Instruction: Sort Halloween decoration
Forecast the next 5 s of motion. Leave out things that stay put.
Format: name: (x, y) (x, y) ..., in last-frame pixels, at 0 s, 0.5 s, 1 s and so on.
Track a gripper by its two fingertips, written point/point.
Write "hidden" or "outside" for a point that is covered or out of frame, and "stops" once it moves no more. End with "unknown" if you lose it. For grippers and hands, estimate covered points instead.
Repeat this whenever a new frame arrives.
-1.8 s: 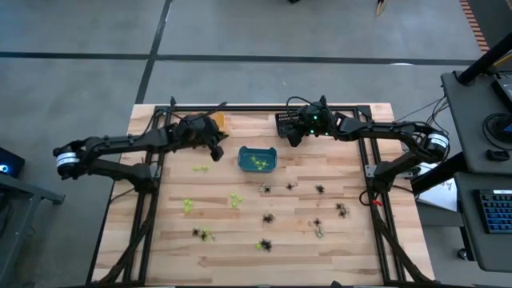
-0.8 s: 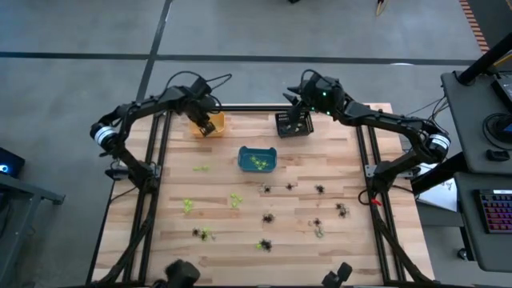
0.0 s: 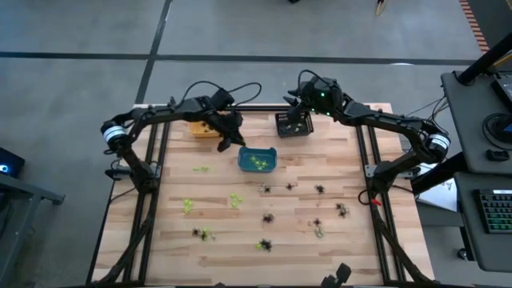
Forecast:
robot's left gripper: (245, 145)/(245, 145) (245, 143)/(244, 146) (244, 137)/(244, 140) (243, 149)/(243, 152) (235, 150)/(235, 154) (237, 146)/(237, 149) stops
robot's right gripper: (284, 97)/(287, 93) (283, 99)/(286, 95) (277, 114)/(279, 110) (277, 149)/(279, 144) (290, 180)/(292, 177) (295, 187)/(297, 183) (288, 188)/(291, 182) (287, 189)/(289, 183) (287, 186)/(288, 184) (287, 182)/(287, 182) (274, 186)/(274, 186)

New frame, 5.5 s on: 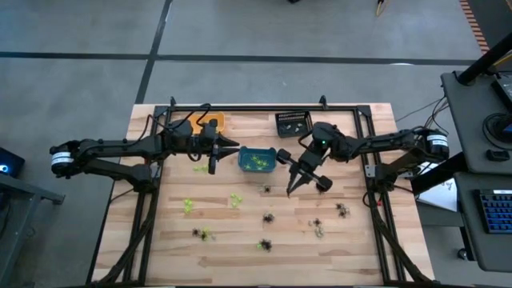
black toy spider: (289, 195) (276, 165) (263, 136) (245, 116) (227, 113) (218, 113) (213, 115) (215, 121) (218, 126) stops
robot's left gripper: (239, 145)/(239, 149) (237, 146)/(237, 149) (218, 128)/(220, 131) (216, 126)/(218, 129) (215, 124)/(217, 127) (209, 122)/(211, 126) (200, 118)/(203, 122) (203, 119)/(206, 123) (204, 128)/(206, 131) (210, 147)/(211, 150) (213, 181)/(215, 184)
robot's right gripper: (288, 192)/(288, 192) (269, 170)/(269, 170) (263, 126)/(263, 126) (243, 113)/(243, 113) (226, 112)/(226, 112) (216, 109)/(216, 109) (212, 112)/(212, 112) (211, 117)/(213, 114) (220, 121)/(221, 116) (243, 133)/(243, 128) (264, 146)/(263, 141)

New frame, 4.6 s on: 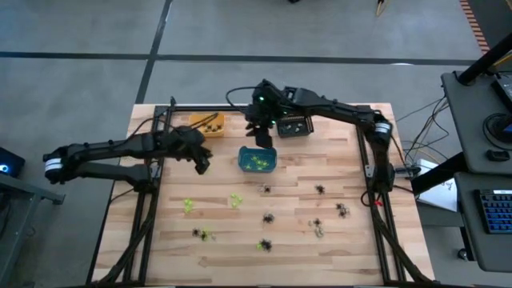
green toy spider: (234, 196) (234, 196) (234, 196) (234, 196) (234, 196) (233, 196) (233, 192) (241, 179) (249, 166) (255, 155) (254, 156)
robot's left gripper: (210, 153)/(212, 156) (216, 185)/(217, 188) (227, 190)/(226, 195) (230, 192)/(229, 199) (230, 193)/(230, 198) (230, 195)/(230, 195) (227, 192)/(227, 192) (234, 172)/(234, 172) (249, 152)/(249, 152) (253, 150)/(253, 150) (252, 157)/(252, 157)
robot's right gripper: (248, 136)/(247, 131) (267, 149)/(266, 144) (276, 162)/(275, 158) (280, 165)/(279, 160) (278, 166)/(277, 161) (279, 168)/(278, 164) (279, 168)/(278, 164) (279, 168)/(278, 164) (280, 155)/(279, 151) (280, 144)/(280, 140) (279, 142)/(279, 137)

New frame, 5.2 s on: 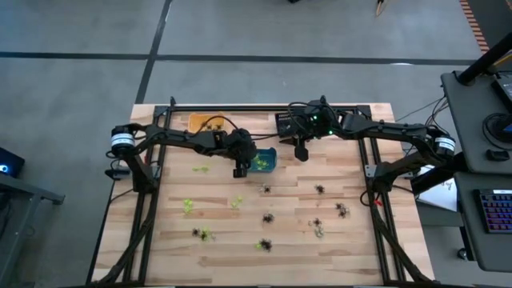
robot's left gripper: (252, 157)/(252, 157) (252, 157)/(252, 158) (251, 155)/(251, 157) (249, 153)/(248, 156) (240, 148)/(240, 151) (234, 149)/(234, 152) (231, 146)/(231, 148) (229, 129)/(229, 132) (227, 124)/(228, 127) stops
robot's right gripper: (279, 141)/(279, 137) (279, 141)/(279, 137) (279, 142)/(279, 137) (279, 146)/(278, 142) (279, 142)/(279, 138) (277, 143)/(278, 140) (277, 144)/(278, 140) (291, 152)/(293, 150) (308, 170)/(309, 167) (311, 182)/(312, 178) (319, 186)/(319, 182)

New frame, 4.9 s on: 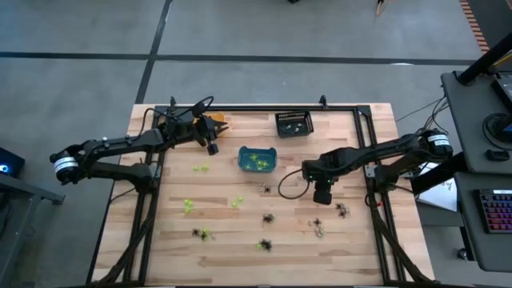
robot's left gripper: (227, 124)/(228, 127) (227, 124)/(228, 127) (227, 124)/(228, 127) (227, 124)/(228, 127) (227, 124)/(228, 127) (227, 124)/(228, 127) (227, 124)/(228, 127) (227, 124)/(228, 127) (227, 125)/(228, 127) (224, 132)/(225, 134) (216, 153)/(218, 155)
robot's right gripper: (318, 188)/(319, 183) (317, 187)/(317, 182) (316, 188)/(316, 184) (315, 186)/(315, 185) (308, 183)/(309, 182) (301, 175)/(301, 175) (288, 132)/(289, 132) (296, 122)/(296, 121) (297, 124)/(298, 120) (295, 122)/(296, 119) (287, 122)/(288, 118)

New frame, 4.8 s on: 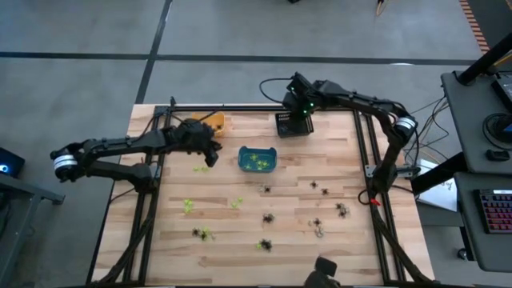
green toy spider: (196, 168) hidden hidden hidden hidden hidden hidden (237, 145) (255, 150) (262, 156) (262, 158)
robot's left gripper: (220, 146)/(221, 148) (201, 165)/(203, 167) (195, 167)/(197, 169) (193, 166)/(197, 170) (194, 167)/(197, 170) (195, 168)/(195, 168) (203, 157)/(203, 157) (237, 139)/(237, 139) (257, 148)/(257, 148) (262, 153)/(262, 156) (261, 148)/(262, 153)
robot's right gripper: (290, 120)/(291, 117) (282, 125)/(283, 122) (281, 125)/(281, 122) (280, 126)/(281, 123) (280, 127)/(281, 123) (280, 127)/(280, 124) (281, 132)/(282, 128) (284, 133)/(284, 130) (290, 134)/(290, 131) (292, 137)/(292, 134) (290, 149)/(291, 147)

